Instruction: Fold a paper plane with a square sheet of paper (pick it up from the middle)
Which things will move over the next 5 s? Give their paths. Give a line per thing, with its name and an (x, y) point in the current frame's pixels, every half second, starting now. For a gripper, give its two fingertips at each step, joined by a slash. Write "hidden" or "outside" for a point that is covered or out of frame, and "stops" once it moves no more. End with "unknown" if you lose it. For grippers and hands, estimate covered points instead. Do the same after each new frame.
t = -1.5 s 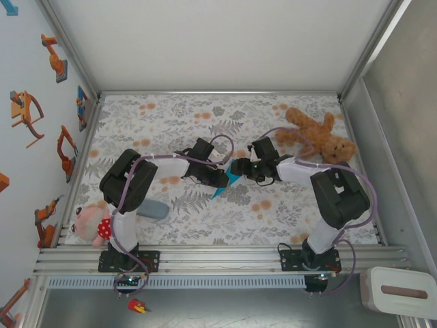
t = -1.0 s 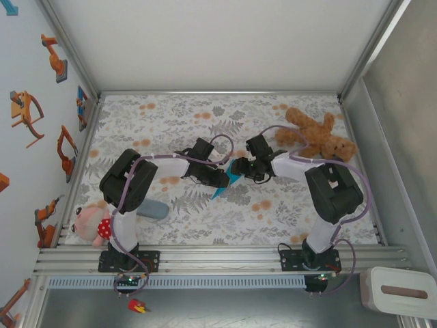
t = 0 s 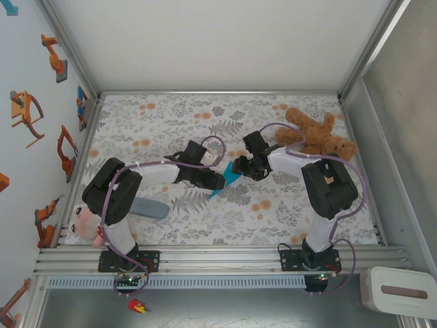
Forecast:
robot's right gripper: (235, 171)/(247, 175) (236, 172)/(247, 175) (236, 172)/(247, 175) (236, 172)/(247, 175) (236, 172)/(247, 175) (240, 168)/(251, 171) (226, 172)/(231, 173) (223, 172)/(226, 173) (228, 175)/(231, 176) (229, 177)/(232, 178) (225, 174)/(228, 175)

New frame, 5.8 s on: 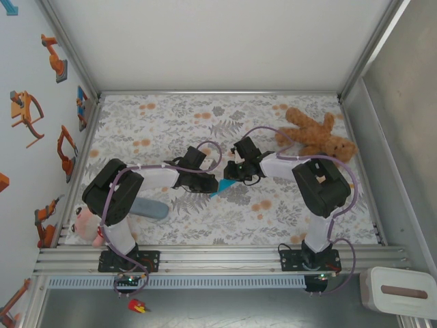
robot's left gripper: (216, 190)/(217, 190) (212, 188)/(216, 188) (220, 182)/(221, 182) (224, 186)/(224, 186) (223, 186)/(223, 186) (220, 187)/(220, 187) (213, 191)/(213, 191) (201, 200)/(201, 200) (219, 182)/(219, 182) (222, 185)/(222, 185) (222, 185)/(222, 185)

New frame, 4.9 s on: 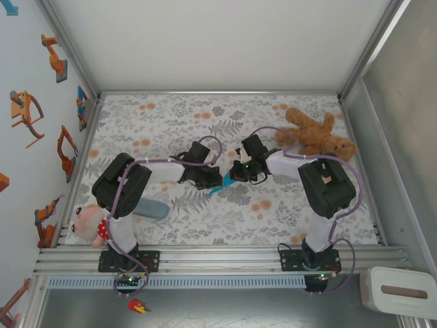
blue paper plane: (233, 174) (233, 174) (233, 174) (233, 174) (233, 174) (233, 174) (233, 175) (229, 174) (219, 172) (212, 176) (204, 180)
robot's left gripper: (222, 185)/(222, 185) (221, 185)/(221, 185) (222, 185)/(222, 185) (220, 180)/(223, 180) (183, 164)/(202, 161) (164, 176)/(186, 172) (164, 179)/(186, 175) (163, 180)/(184, 176) (156, 183)/(176, 175) (159, 183)/(177, 173) (179, 187)/(191, 180)
robot's right gripper: (230, 178)/(230, 178) (230, 178)/(230, 178) (247, 169)/(247, 169) (261, 160)/(262, 160) (248, 166)/(262, 170) (229, 171)/(244, 177) (232, 175)/(241, 181) (235, 177)/(235, 177) (213, 158)/(213, 158) (205, 175)/(206, 175) (215, 179)/(215, 179)

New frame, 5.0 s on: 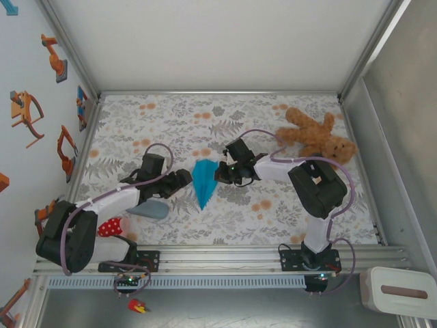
blue paper plane: (204, 180) (204, 178) (204, 176) (204, 176) (204, 178) (206, 179) (206, 179) (207, 180) (206, 179) (206, 165) (207, 147)
robot's left gripper: (179, 187)/(191, 180) (190, 183)/(195, 180) (193, 178)/(193, 178) (190, 178)/(190, 178) (183, 180)/(187, 177) (196, 185)/(204, 183) (201, 186)/(210, 185) (203, 189)/(211, 188) (204, 187)/(206, 187) (204, 163)/(204, 163) (203, 145)/(204, 145)
robot's right gripper: (215, 179)/(215, 179) (215, 178)/(215, 178) (216, 172)/(217, 172) (217, 173)/(217, 173) (217, 176)/(217, 176) (217, 177)/(217, 177) (216, 177)/(216, 177) (216, 177)/(216, 177) (218, 173)/(223, 175) (242, 154)/(255, 156) (252, 157)/(266, 158)

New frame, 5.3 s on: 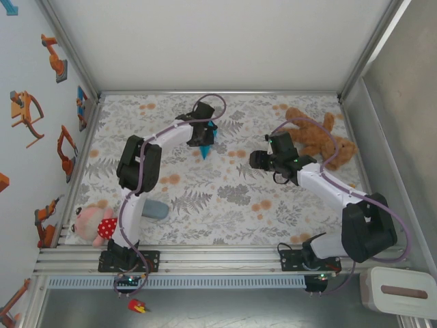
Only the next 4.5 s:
robot's left gripper: (205, 142)/(207, 142) (201, 147)/(208, 147) (202, 147)/(211, 147) (198, 149)/(210, 148) (197, 143)/(211, 142) (152, 140)/(177, 135) (114, 157)/(140, 153) (114, 164)/(138, 160) (118, 157)/(141, 155) (125, 154)/(147, 153)
robot's right gripper: (253, 159)/(267, 160) (253, 158)/(266, 160) (254, 158)/(267, 160) (255, 159)/(268, 160) (259, 156)/(273, 157) (283, 138)/(310, 143) (314, 153)/(339, 163) (310, 157)/(334, 164) (301, 153)/(325, 158) (297, 150)/(320, 154)

